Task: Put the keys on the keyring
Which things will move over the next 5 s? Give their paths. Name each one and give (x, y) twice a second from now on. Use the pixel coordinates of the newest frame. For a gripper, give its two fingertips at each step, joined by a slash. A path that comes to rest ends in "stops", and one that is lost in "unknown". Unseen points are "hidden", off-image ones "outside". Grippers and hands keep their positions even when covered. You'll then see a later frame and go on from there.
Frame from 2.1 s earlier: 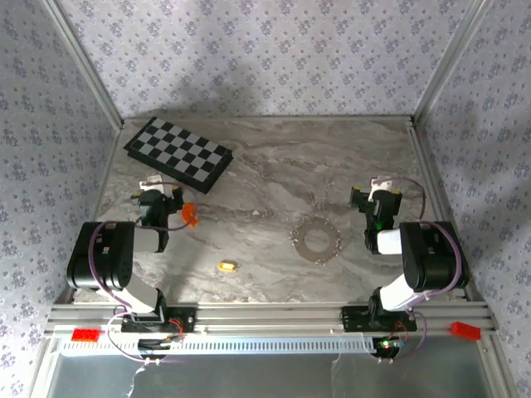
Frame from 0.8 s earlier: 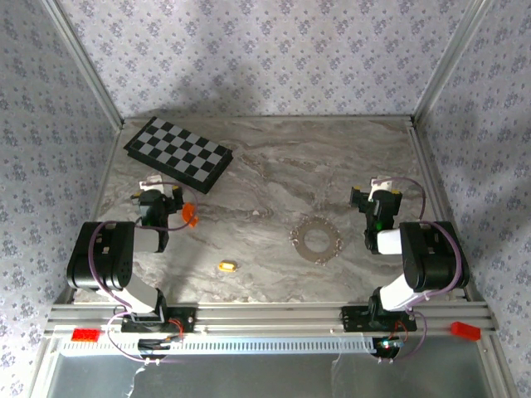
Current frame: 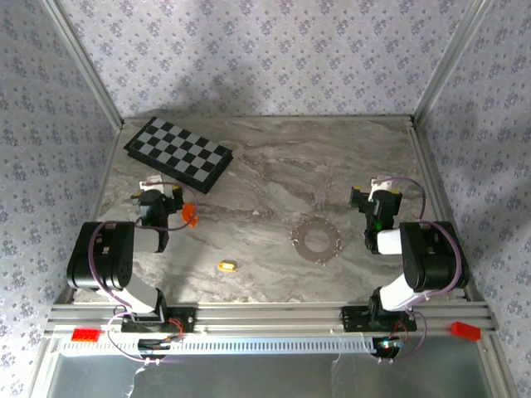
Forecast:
robot's left gripper: (142, 194)/(171, 188) (142, 194)/(171, 188) (142, 194)/(171, 188) (138, 185)/(168, 179) (146, 185)/(175, 176) (206, 191)/(234, 193) (241, 208)/(265, 214) (259, 211)/(280, 216) (278, 217)/(292, 223) (292, 212)/(300, 217) (296, 214)/(301, 218)
robot's right gripper: (360, 188)/(389, 192) (360, 188)/(389, 192) (361, 188)/(389, 191) (355, 180)/(386, 182) (366, 170)/(397, 180) (344, 194)/(374, 200) (332, 210)/(360, 215) (329, 218)/(356, 224) (322, 223)/(348, 229) (319, 225)/(344, 230) (318, 226)/(344, 230)

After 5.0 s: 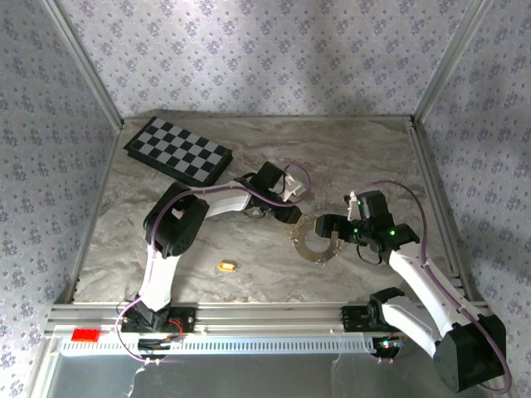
metal ring disc with keyrings: (316, 240) (316, 240) (316, 240) (316, 240) (317, 241) (318, 242) (314, 240) (304, 235) (293, 236) (283, 257) (283, 259)
robot's left gripper: (295, 215)/(300, 219) (295, 220)/(299, 223) (296, 221)/(300, 223) (297, 223)/(300, 225) (297, 224)/(299, 226) (299, 226)/(300, 226) (301, 226)/(301, 226) (301, 218)/(301, 218) (292, 216)/(292, 216) (282, 241)/(282, 242) (284, 239)/(284, 239)
robot's right gripper: (318, 226)/(344, 230) (320, 225)/(346, 229) (323, 223)/(348, 227) (324, 222)/(349, 227) (324, 222)/(350, 226) (325, 221)/(350, 226) (326, 220)/(351, 224) (322, 219)/(343, 217) (320, 227)/(330, 210) (319, 233)/(322, 220) (300, 249)/(302, 241)

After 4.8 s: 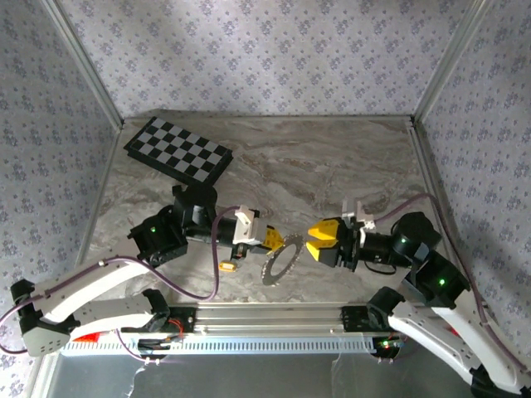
metal ring disc with keyrings: (282, 260) (285, 259) (288, 259) (291, 258) (292, 258) (294, 257) (294, 255) (293, 253) (287, 251) (279, 250) (278, 252)
robot's left gripper: (282, 242)/(282, 242) (288, 233)/(288, 234) (290, 232)/(290, 232) (292, 236)/(292, 236) (294, 236)/(294, 236) (294, 238)/(294, 238) (294, 239)/(294, 239) (292, 238)/(292, 241) (278, 226)/(279, 238) (276, 230)/(277, 241) (278, 231)/(278, 239)
robot's right gripper: (306, 242)/(308, 231) (298, 250)/(299, 244) (300, 250)/(301, 244) (298, 250)/(298, 246) (294, 249)/(295, 242) (298, 246)/(300, 238) (296, 244)/(297, 239) (293, 243)/(293, 243) (295, 235)/(295, 235) (286, 235)/(286, 234) (285, 239)/(285, 239)

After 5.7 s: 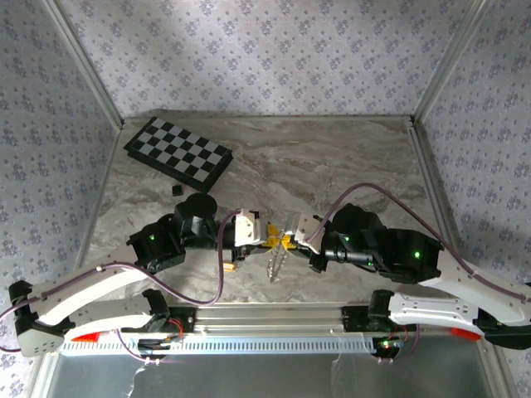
metal ring disc with keyrings: (277, 255) (276, 252) (275, 249) (259, 249) (239, 250) (222, 247) (207, 242) (193, 243) (191, 245) (183, 244) (180, 246)
robot's left gripper: (278, 234)/(279, 239) (279, 238)/(279, 238) (275, 235)/(275, 235) (258, 234)/(258, 234) (231, 232)/(231, 232) (208, 227)/(208, 227) (194, 226)/(194, 227) (177, 228)/(178, 228) (177, 229)/(177, 229) (169, 229)/(169, 229) (166, 232)/(166, 232)
robot's right gripper: (284, 241)/(284, 241) (284, 241)/(284, 240) (293, 256)/(306, 222) (290, 227)/(316, 205) (279, 220)/(306, 210) (248, 254)/(263, 232) (241, 275)/(248, 251) (238, 280)/(244, 258) (243, 284)/(248, 264) (243, 282)/(247, 266) (240, 280)/(243, 266)

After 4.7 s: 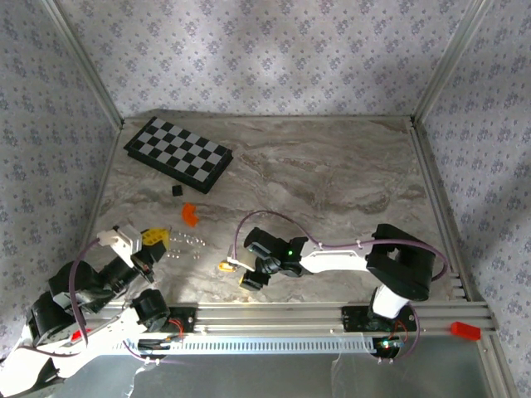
metal ring disc with keyrings: (180, 244) (179, 246) (178, 246) (176, 247) (176, 247) (178, 247) (186, 247) (203, 245) (209, 245) stops
key with yellow tag: (228, 266) (228, 266) (228, 266) (228, 266) (226, 266) (227, 265) (238, 261) hidden hidden (280, 265) (280, 265)
robot's left gripper: (167, 230)/(167, 230) (165, 232)/(165, 232) (164, 233)/(164, 233) (162, 233)/(162, 233) (162, 233)/(162, 233) (162, 233)/(162, 233) (174, 232)/(174, 232) (193, 231)/(193, 231) (197, 231)/(197, 231) stops
robot's right gripper: (242, 282)/(246, 266) (236, 278)/(240, 264) (233, 276)/(236, 265) (231, 273)/(233, 264) (233, 271)/(234, 263) (233, 265)/(233, 265) (252, 261)/(252, 261) (281, 270)/(282, 270) (285, 272)/(288, 269) (288, 273)/(297, 266) (286, 274)/(294, 268)

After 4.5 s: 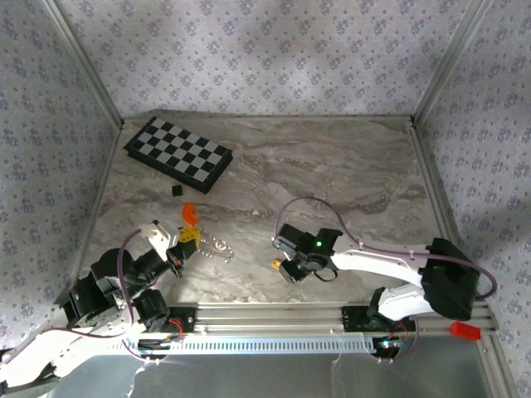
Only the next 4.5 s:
robot's right gripper: (288, 273)/(296, 266) (286, 274)/(294, 268) (284, 273)/(289, 268) (286, 274)/(288, 272) (286, 269)/(286, 269) (289, 274)/(289, 274) (283, 277)/(295, 270) stops

